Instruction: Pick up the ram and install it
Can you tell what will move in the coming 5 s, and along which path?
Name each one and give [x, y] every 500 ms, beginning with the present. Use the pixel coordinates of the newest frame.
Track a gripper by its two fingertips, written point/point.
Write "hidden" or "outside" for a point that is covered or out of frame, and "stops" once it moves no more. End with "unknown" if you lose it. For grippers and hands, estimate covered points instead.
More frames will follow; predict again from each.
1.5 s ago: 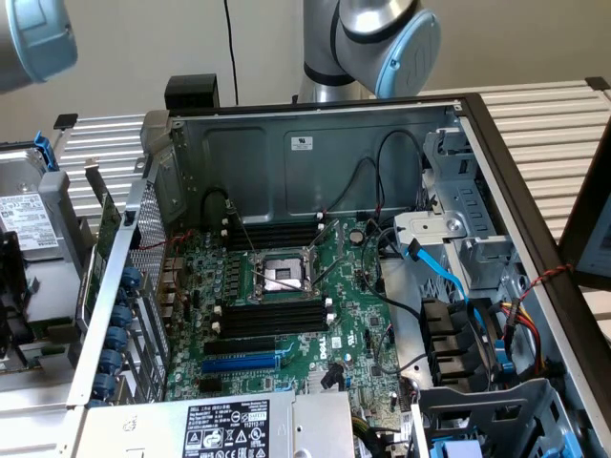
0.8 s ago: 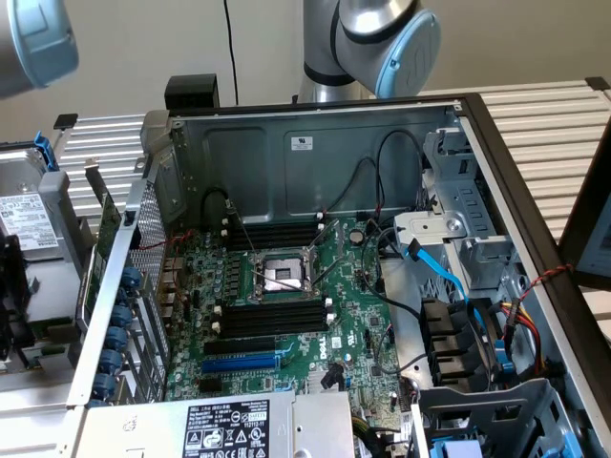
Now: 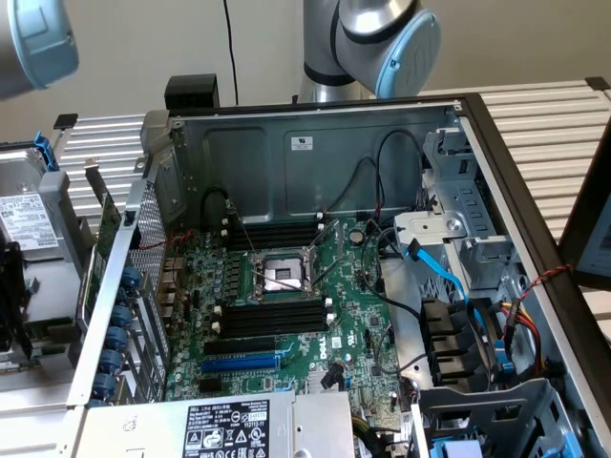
green RAM stick: [11, 359] [11, 344] [10, 330] [9, 316] [8, 302] [7, 288] [6, 274] [6, 257] [6, 239] [7, 216] [9, 198]
black two-finger gripper: [21, 358]/[24, 350] [13, 344]/[16, 337] [6, 331]/[8, 325] [1, 323]/[4, 317] outside outside outside outside outside outside [2, 195]/[5, 189]

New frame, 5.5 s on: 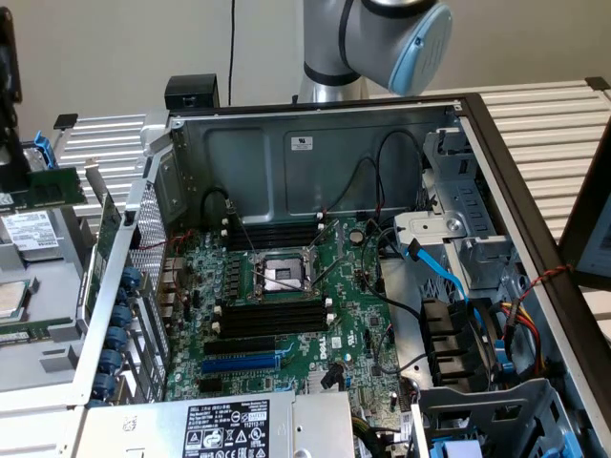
green RAM stick: [11, 192] [26, 190] [53, 188] [79, 186] [104, 184] [131, 182] [158, 178] [184, 175] [205, 171] [221, 166] [228, 162]
black two-finger gripper: [14, 192]/[17, 186] [43, 188]/[45, 183] [69, 185]/[72, 180] [96, 183]/[99, 177] [123, 180]/[125, 174] [150, 179]/[152, 173] [178, 176]/[180, 170] [204, 172]/[206, 166] [224, 168]/[226, 162] [241, 163]/[242, 157] [247, 159]/[248, 154]

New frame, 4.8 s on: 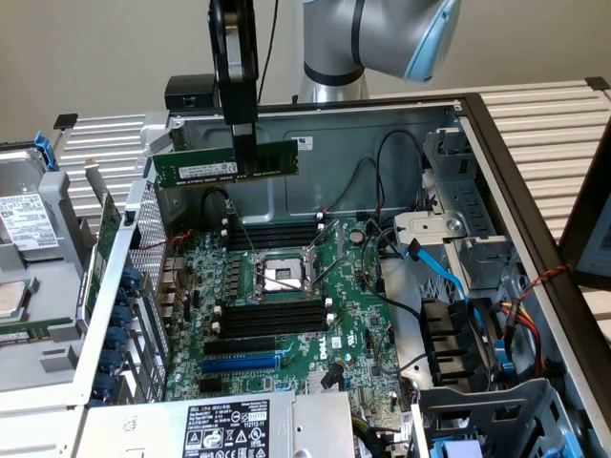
green RAM stick: [226, 164] [232, 159] [236, 152] [241, 147] [243, 146] [246, 146] [251, 144] [256, 143] [261, 142] [263, 144] [264, 146]
black two-finger gripper: [245, 161]/[246, 156] [250, 156]/[251, 151] [255, 150]/[256, 145] [259, 144]/[260, 139] [261, 143]/[262, 139] [264, 143]/[265, 138] [269, 142]/[270, 137] [273, 141]/[274, 136] [278, 140]/[279, 136] [280, 142]/[281, 137] [282, 144]/[283, 139]

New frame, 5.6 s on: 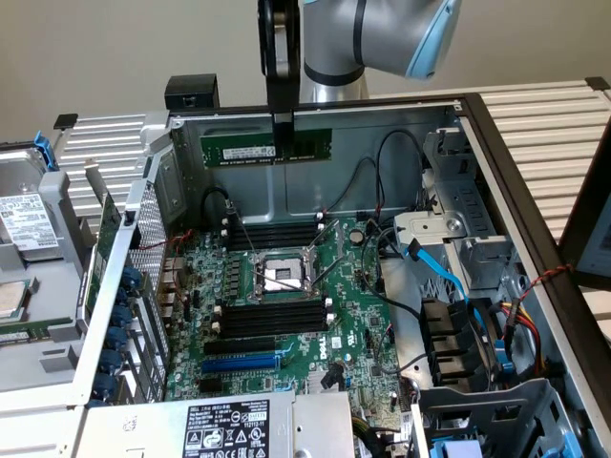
green RAM stick: [266, 148] [267, 157] [268, 167] [268, 170] [268, 178] [268, 187] [268, 196] [269, 208] [269, 221] [270, 234] [270, 237]
black two-finger gripper: [284, 146]/[284, 141] [284, 156]/[285, 151] [284, 166]/[285, 161] [284, 168]/[285, 163] [284, 176]/[285, 171] [284, 185]/[284, 180] [284, 194]/[284, 189] [284, 207]/[284, 202] [284, 219]/[284, 215] [284, 232]/[284, 227] [284, 235]/[284, 230]

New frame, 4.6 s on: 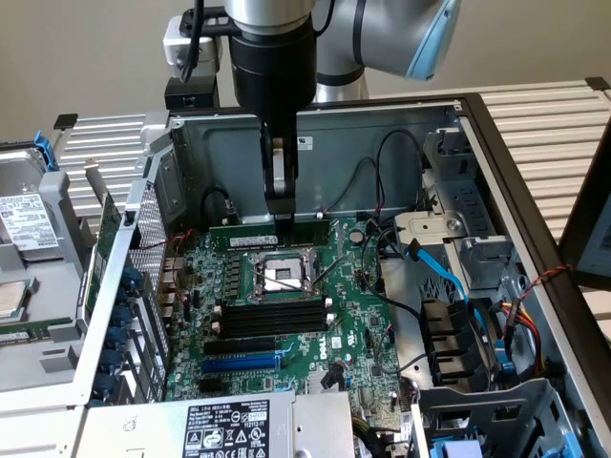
green RAM stick: [270, 237] [270, 237] [270, 237] [270, 241] [270, 244] [270, 248] [271, 255] [271, 261] [271, 266] [271, 270] [271, 275]
black two-finger gripper: [284, 235]/[284, 230] [284, 235]/[284, 230] [284, 235]/[284, 230] [284, 239]/[284, 234] [284, 242]/[284, 238] [284, 246]/[284, 241] [284, 253]/[284, 248] [284, 259]/[284, 254] [284, 264]/[284, 260] [284, 268]/[284, 264] [285, 273]/[285, 268]

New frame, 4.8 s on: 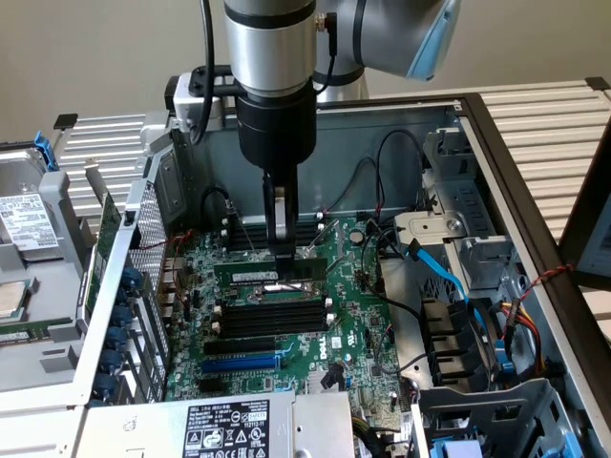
green RAM stick: [271, 273] [271, 278] [271, 283] [272, 288] [272, 290] [272, 291] [272, 292] [272, 294] [272, 296] stops
black two-finger gripper: [284, 271]/[284, 266] [285, 276]/[285, 271] [285, 281]/[285, 276] [285, 286]/[285, 281] [285, 288]/[285, 283] [285, 289]/[285, 285] [285, 290]/[285, 285] [285, 292]/[285, 287] [285, 294]/[285, 289] stops

